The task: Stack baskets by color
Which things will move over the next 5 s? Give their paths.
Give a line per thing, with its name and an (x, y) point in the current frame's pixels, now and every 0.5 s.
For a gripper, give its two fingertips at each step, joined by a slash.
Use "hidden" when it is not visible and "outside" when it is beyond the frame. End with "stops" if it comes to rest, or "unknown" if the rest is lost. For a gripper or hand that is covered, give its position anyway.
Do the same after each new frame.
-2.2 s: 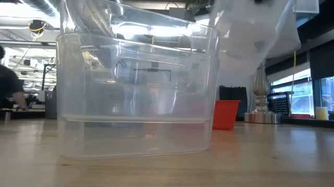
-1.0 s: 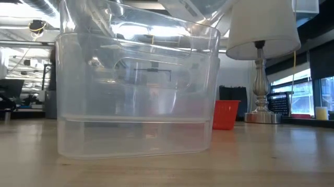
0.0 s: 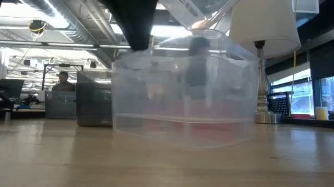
clear plastic basket: (201, 3) (197, 3) (191, 18) (193, 44) (206, 49) (208, 53) (207, 57) (205, 61) stops
stack of clear plastic baskets: (185, 91) (186, 91) (186, 91) (185, 92) (206, 93) (209, 93) (208, 93) stops
robot's left gripper: (132, 47)/(135, 47) outside outside outside outside outside outside outside outside (67, 41)/(71, 41) (71, 52)/(72, 52)
robot's right gripper: outside outside outside (238, 38)/(238, 38) (266, 34)/(266, 34) (260, 43)/(254, 45) (255, 10)/(237, 18) outside outside outside outside

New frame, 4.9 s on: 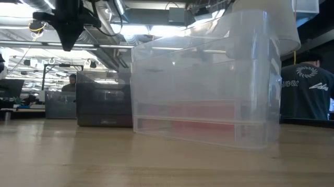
gray translucent basket: (69, 104) (69, 104) (69, 104) (69, 104) (69, 104) (69, 104) (67, 103) (59, 89) (70, 57) (95, 31) (116, 29)
robot's left gripper: (69, 51)/(70, 51) (65, 58)/(69, 58) (75, 77)/(77, 77) (83, 79)/(84, 78) (82, 87)/(83, 87) (81, 93)/(81, 93) (84, 100)/(84, 100) (62, 87)/(62, 87) (56, 49)/(56, 49) (86, 29)/(86, 29) (114, 34)/(114, 34)

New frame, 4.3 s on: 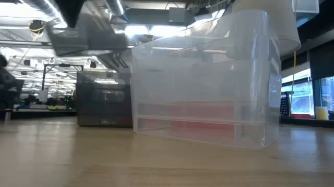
gray translucent basket: (87, 32) (108, 30) (129, 28) (138, 28) (143, 26) (152, 22) (160, 18) (162, 16) (165, 16) (168, 15) (168, 13)
robot's left gripper: (72, 29)/(72, 29) (104, 38)/(104, 38) (112, 35)/(112, 35) (112, 36)/(112, 36) (105, 40)/(105, 40) (112, 32)/(112, 32) (115, 24)/(115, 24) (118, 21)/(118, 21) (119, 22)/(119, 22) (127, 20)/(123, 21) (128, 19)/(124, 21)
robot's right gripper: outside outside outside outside outside (166, 2)/(166, 4) (166, 14)/(167, 14) (167, 18)/(167, 19) (167, 19)/(167, 20) (166, 18)/(166, 19) (164, 17)/(164, 17)

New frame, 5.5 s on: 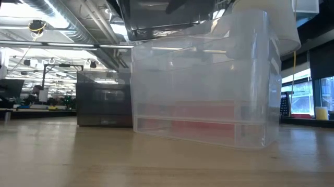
gray translucent basket: (168, 13) (168, 13) (168, 13) (168, 13) (170, 12) (172, 10) (171, 7) (160, 6) (151, 9) (144, 17) (129, 31)
robot's left gripper: (129, 18)/(125, 20) (131, 18)/(127, 20) (129, 19)/(125, 21) (132, 18)/(122, 22) (136, 17)/(125, 22) (143, 13)/(133, 19) outside outside outside outside outside
robot's right gripper: (164, 17)/(164, 17) (164, 17)/(164, 17) (163, 16)/(163, 16) (164, 16)/(164, 16) (164, 17)/(164, 17) (165, 17)/(165, 17) (168, 19)/(168, 19) (166, 20)/(166, 20) (164, 19)/(165, 19) (167, 22)/(167, 22) (146, 37)/(146, 37)

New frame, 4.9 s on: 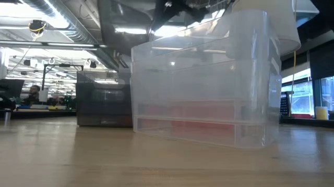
gray translucent basket: (133, 27) (118, 41) (119, 48) (113, 56) (104, 70) (104, 83) stops
stack of dark gray baskets: (109, 99) (109, 99) (109, 99) (104, 98) (100, 98) (104, 99) stops
robot's left gripper: outside outside outside outside outside outside outside outside outside (95, 8)/(95, 6) (102, 13)/(101, 12)
robot's right gripper: (151, 33)/(151, 33) (139, 57)/(139, 57) (144, 64)/(144, 64) (144, 73)/(145, 73) (135, 79)/(137, 80) (133, 76)/(138, 78) (147, 38)/(151, 40) (179, 47)/(179, 47) (182, 52)/(184, 55) (192, 81)/(195, 82) (194, 101)/(195, 102)

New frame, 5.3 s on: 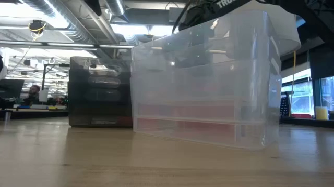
red plastic basket: (206, 115) (204, 114) (203, 114) (198, 109) (193, 94) (199, 103) (201, 108) (201, 110) stops
robot's right gripper: (197, 108)/(198, 109) (188, 98)/(190, 100) (189, 111)/(190, 112) (188, 109)/(188, 109) (192, 77)/(192, 77) (204, 87)/(204, 87) (200, 94)/(200, 94) (198, 94)/(200, 94) (196, 87)/(198, 87) (199, 94)/(200, 94) (170, 82)/(170, 82)

